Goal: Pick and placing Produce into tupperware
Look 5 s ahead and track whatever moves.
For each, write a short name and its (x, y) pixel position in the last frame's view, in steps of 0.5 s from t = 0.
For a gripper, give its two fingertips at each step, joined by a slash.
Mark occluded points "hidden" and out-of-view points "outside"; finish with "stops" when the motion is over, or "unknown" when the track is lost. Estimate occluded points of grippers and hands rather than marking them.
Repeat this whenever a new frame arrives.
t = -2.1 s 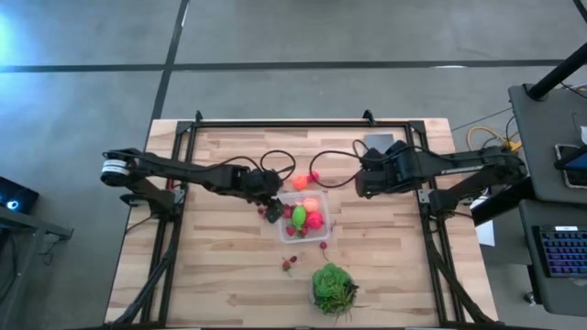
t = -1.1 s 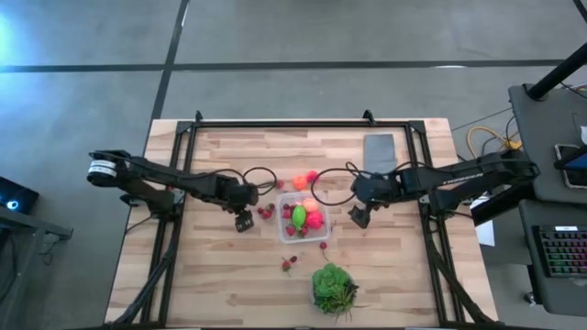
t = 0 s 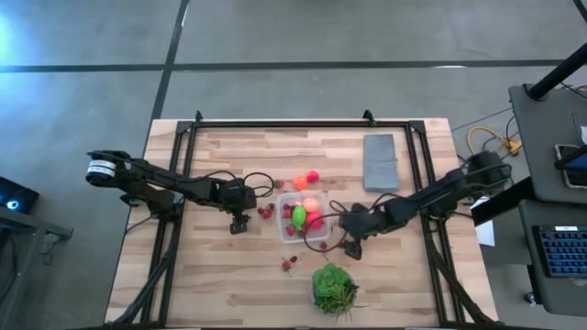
red cherry: (328, 231) (328, 231) (328, 231) (328, 231) hidden hidden hidden hidden hidden (334, 218) (318, 220)
robot's right gripper: (339, 246)/(342, 230) (337, 237)/(340, 220) (335, 241)/(335, 223) (332, 240)/(332, 221) (330, 235)/(331, 218) (327, 236)/(328, 222) (330, 234)/(331, 223) (329, 232)/(330, 224) (331, 230)/(332, 225) (333, 216)/(334, 211) (319, 219)/(321, 213)

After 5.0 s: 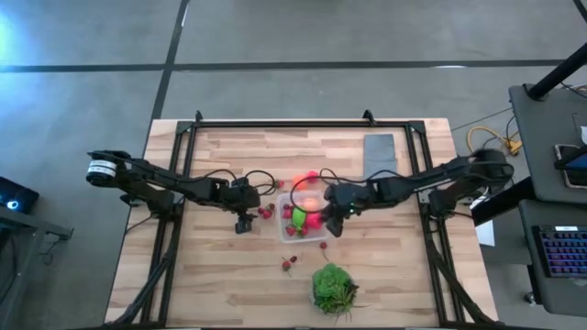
red cherry: (318, 220) (313, 232) stops
dark red cherry: (260, 211) (260, 211) (260, 211) (260, 211) (260, 209) hidden hidden (283, 204) stops
robot's left gripper: (257, 204)/(258, 216) (260, 203)/(261, 215) (261, 205)/(262, 217) (263, 206)/(264, 217) (264, 209)/(264, 213) (271, 198)/(271, 201) (293, 200)/(295, 204) (288, 203)/(292, 215) (253, 222)/(255, 234) (247, 219)/(247, 229) (241, 206)/(243, 216)
robot's right gripper: (319, 219)/(321, 213) (326, 215)/(330, 205) (333, 210)/(337, 201) (333, 209)/(337, 200) (334, 208)/(339, 199) (337, 209)/(341, 200) (360, 210)/(365, 200) (366, 207)/(371, 198) (352, 234)/(356, 226) (343, 241)/(350, 234) (334, 244)/(341, 236)

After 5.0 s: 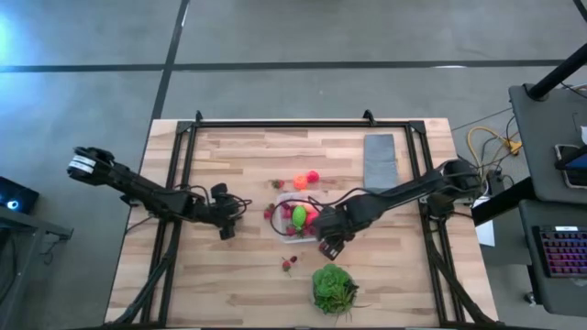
robot's right gripper: (334, 244)/(341, 236) (326, 249)/(336, 236) (325, 249)/(341, 244) (319, 246)/(335, 244) (322, 246)/(337, 245) (320, 248)/(335, 247) (314, 248)/(328, 247) (317, 247)/(327, 247) (320, 247)/(325, 246) (316, 249)/(321, 248) (319, 221)/(325, 220)

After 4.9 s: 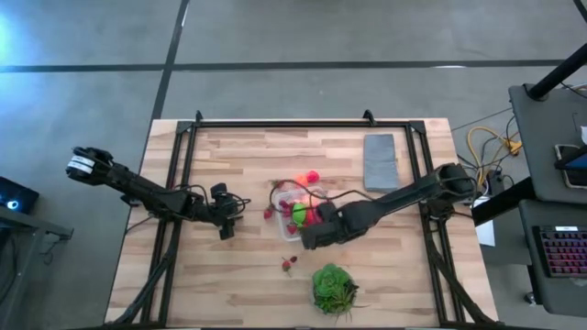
red cherry: hidden (314, 227) (314, 227) (314, 227) (314, 227) (314, 227) (314, 227) (314, 227) (314, 227) (306, 230) (299, 235)
red strawberry: (268, 214) (268, 214) (268, 214) (268, 214) (268, 214) (268, 214) (269, 207) (274, 204) (284, 210) (282, 209) (279, 209)
robot's left gripper: (242, 207)/(243, 217) (243, 208)/(244, 218) (254, 203)/(256, 212) (269, 205)/(272, 215) (268, 208)/(271, 219) (269, 210)/(271, 218) (268, 206)/(270, 213) (281, 204)/(281, 213) (288, 201)/(287, 214) (268, 185)/(271, 200) (267, 179)/(270, 194)
robot's right gripper: (318, 236)/(323, 234) (301, 205)/(309, 202) (319, 196)/(330, 191) (348, 188)/(363, 178) (362, 186)/(378, 179) stops

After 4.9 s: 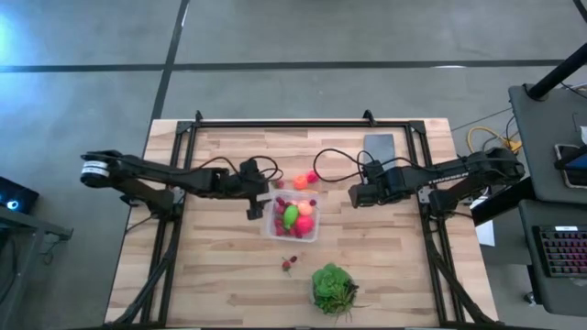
robot's left gripper: (270, 182)/(272, 198) (262, 178)/(265, 193) (275, 190)/(276, 203) (271, 200)/(270, 213) (271, 199)/(270, 212) (257, 195)/(259, 207) (255, 195)/(257, 207) (253, 195)/(255, 208) stops
robot's right gripper: (362, 187)/(377, 181) (361, 188)/(376, 182) (359, 187)/(373, 182) (360, 188)/(374, 182) (350, 192)/(363, 187) (320, 174)/(332, 174) (305, 172)/(320, 173) stops

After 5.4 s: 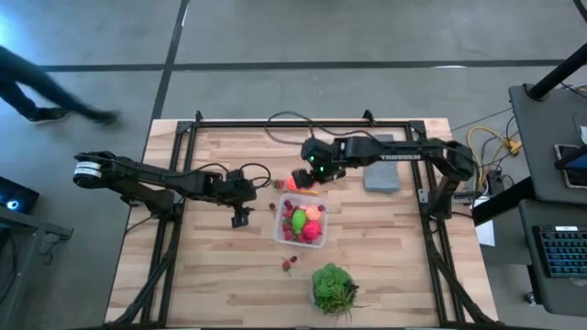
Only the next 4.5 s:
small red apple: (312, 182) (309, 209) (310, 218) stops
robot's left gripper: (253, 196)/(255, 208) (256, 196)/(257, 208) (256, 196)/(257, 209) (260, 195)/(261, 208) (266, 199)/(266, 212) (273, 203)/(271, 215) (277, 204)/(275, 214) (276, 205)/(275, 211) (268, 197)/(268, 201) (282, 196)/(282, 200)
robot's right gripper: (300, 183)/(311, 181) (298, 210)/(310, 203) (295, 209)/(310, 202) (307, 200)/(319, 189) (331, 191)/(341, 182) (340, 193)/(347, 185) stops

